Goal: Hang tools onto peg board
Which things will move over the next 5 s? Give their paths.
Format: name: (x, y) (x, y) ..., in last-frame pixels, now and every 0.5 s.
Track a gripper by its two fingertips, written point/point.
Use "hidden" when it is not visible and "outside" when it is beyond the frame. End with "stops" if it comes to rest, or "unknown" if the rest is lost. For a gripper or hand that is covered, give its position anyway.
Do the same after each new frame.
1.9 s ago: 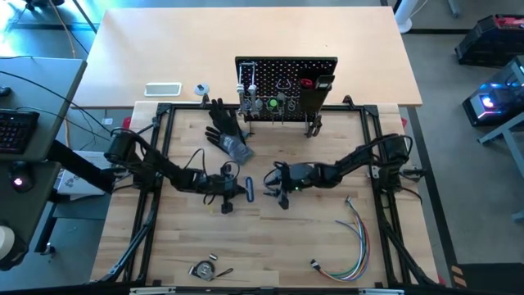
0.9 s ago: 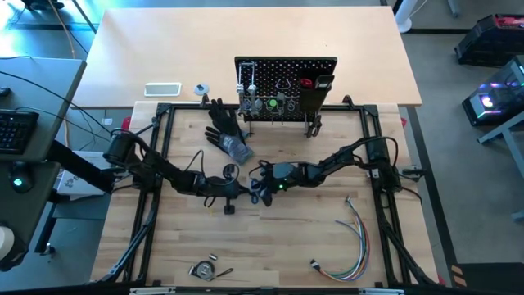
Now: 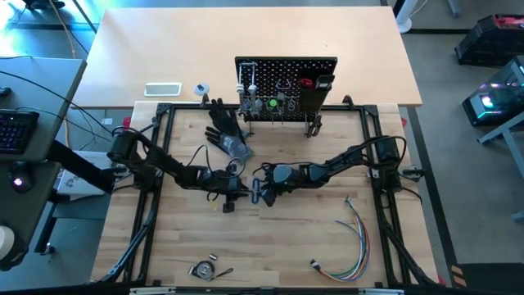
robot's left gripper: (247, 190)/(247, 195) (252, 192)/(252, 193) (253, 190)/(253, 190) (253, 190)/(253, 191) (249, 189)/(249, 195) (249, 189)/(249, 190) (254, 186)/(254, 186) (251, 184)/(251, 189) (248, 184)/(248, 188) (250, 187)/(250, 187) (253, 186)/(253, 186)

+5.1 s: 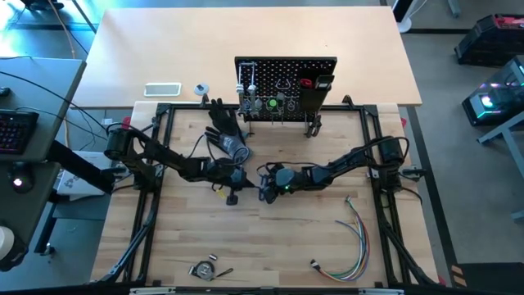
blue T-handle hex key: (252, 187) (249, 188) (250, 194) (264, 177) (289, 145) (317, 110) (332, 89) (341, 77) (347, 69) (341, 70) (336, 72)
robot's left gripper: (254, 186)/(254, 186) (255, 184)/(255, 184) (251, 180)/(251, 180) (235, 165)/(235, 165) (228, 173)/(228, 173) (231, 179)/(231, 179) (233, 183)/(233, 183) (233, 184)/(233, 184) (234, 184)/(234, 184) (234, 185)/(234, 185) (243, 177)/(243, 179)
robot's right gripper: (263, 193)/(267, 189) (258, 190)/(259, 189) (258, 194)/(258, 193) (273, 181)/(273, 180) (308, 141)/(308, 140) (329, 111)/(329, 110) (350, 83)/(351, 82) (366, 68)/(366, 67) (368, 74)/(369, 73) (364, 74)/(364, 73) (360, 75)/(360, 74)

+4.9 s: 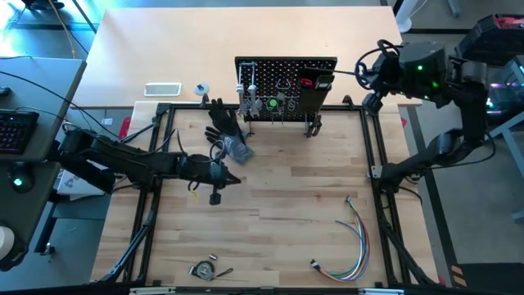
blue T-handle hex key: (337, 72) (335, 74) (334, 75) (332, 78) (325, 88) (304, 109) (285, 125) (283, 126) stops
robot's left gripper: (241, 181)/(240, 182) (253, 153)/(253, 158) (272, 117)/(273, 122) (286, 94)/(287, 103) (277, 92)/(279, 103) (277, 105)/(278, 116) (271, 122)/(270, 132) (268, 131)/(268, 138) (269, 131)/(269, 131) (274, 129)/(274, 129) (277, 130)/(277, 130)
robot's right gripper: (360, 75)/(360, 74) (359, 76)/(359, 75) (358, 77)/(358, 77) (355, 79)/(355, 78) (345, 80)/(345, 79) (317, 110)/(317, 109) (296, 124)/(296, 123) (291, 130)/(291, 129) (291, 132)/(291, 131) (295, 131)/(295, 129) (295, 132)/(296, 130)

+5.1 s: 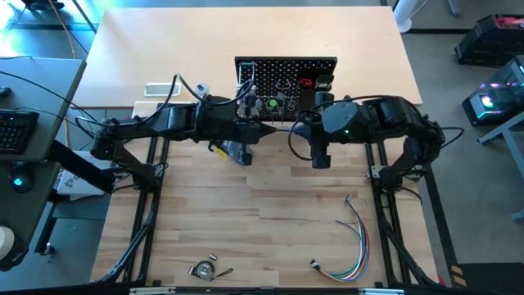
blue T-handle hex key: (281, 129) (281, 129) (282, 131) (282, 133) (284, 132) (286, 131) (286, 131) (287, 130) (289, 127) (294, 121) (289, 119)
robot's left gripper: (276, 131)/(276, 131) (277, 130)/(277, 130) (286, 132)/(286, 132) (287, 132)/(287, 132) (286, 131)/(286, 131) (285, 132)/(284, 134) (283, 127)/(283, 136) (283, 128)/(283, 129) (283, 126)/(283, 126) (286, 119)/(286, 119) (292, 116)/(292, 116)
robot's right gripper: (295, 131)/(295, 130) (288, 130)/(288, 129) (282, 132)/(282, 131) (285, 132)/(285, 130) (295, 134)/(295, 131) (297, 132)/(297, 131) (298, 132)/(298, 131) (297, 134)/(297, 133) (301, 128)/(303, 121) (337, 111)/(344, 97) (327, 127)/(333, 113)

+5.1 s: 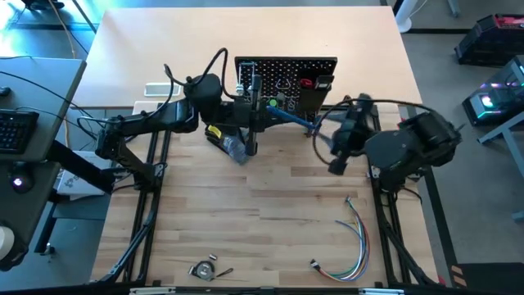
blue T-handle hex key: (288, 119) (271, 121) (254, 124) (245, 128) (248, 134) (252, 139) (259, 141) (265, 138) stops
robot's left gripper: (292, 118)/(292, 118) (291, 121)/(291, 121) (280, 120)/(280, 120) (270, 129)/(270, 129) (275, 139)/(275, 139) (277, 142)/(277, 142) (278, 132)/(275, 139) (271, 118)/(267, 134) (271, 127)/(267, 144) (262, 125)/(259, 141) (261, 132)/(260, 137)
robot's right gripper: (317, 131)/(323, 117) (291, 140)/(295, 124) (288, 138)/(293, 121) (275, 141)/(278, 124) (262, 142)/(263, 132) (265, 139)/(265, 138) (272, 137)/(272, 137) (282, 138)/(282, 138) (288, 139)/(288, 139) stops

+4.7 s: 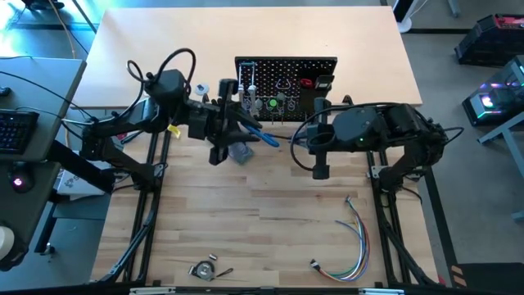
blue T-handle hex key: (262, 135) (263, 136) (264, 136) (267, 127) (274, 101) (281, 80) (287, 77) (290, 75) (290, 82) (293, 84) (296, 85)
robot's left gripper: (262, 127)/(260, 139) (260, 136)/(259, 138) (262, 131)/(261, 132) (261, 125)/(261, 126) (265, 106)/(265, 107) (281, 75)/(281, 75) (291, 73)/(291, 74) (290, 72)/(290, 73) (288, 80)/(289, 81) (288, 79)/(288, 80) (297, 84)/(297, 85)
robot's right gripper: (290, 140)/(290, 140) (290, 140)/(290, 140) (291, 137)/(292, 136) (297, 132)/(298, 127) (310, 138)/(314, 126) (310, 165)/(312, 153) stops

